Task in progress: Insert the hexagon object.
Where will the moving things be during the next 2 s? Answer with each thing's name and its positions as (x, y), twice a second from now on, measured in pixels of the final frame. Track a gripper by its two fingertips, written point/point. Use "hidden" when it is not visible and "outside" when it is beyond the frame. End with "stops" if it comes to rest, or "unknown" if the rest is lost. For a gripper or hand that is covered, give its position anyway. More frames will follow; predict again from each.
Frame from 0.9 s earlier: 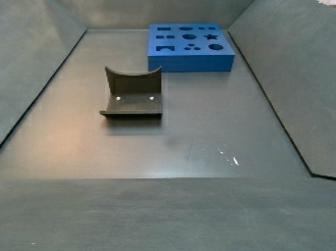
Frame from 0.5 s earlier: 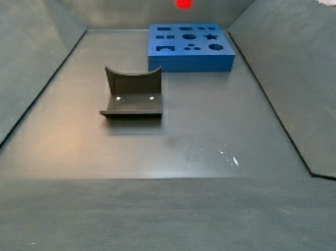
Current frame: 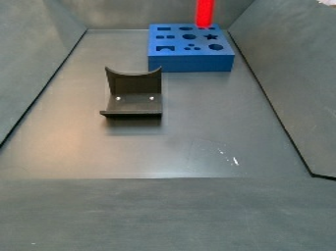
red hexagon peg: (205, 10) (221, 20) (223, 20) (218, 23) (217, 27)
robot gripper: outside outside outside (209, 4)/(228, 7) (208, 15)/(227, 19)

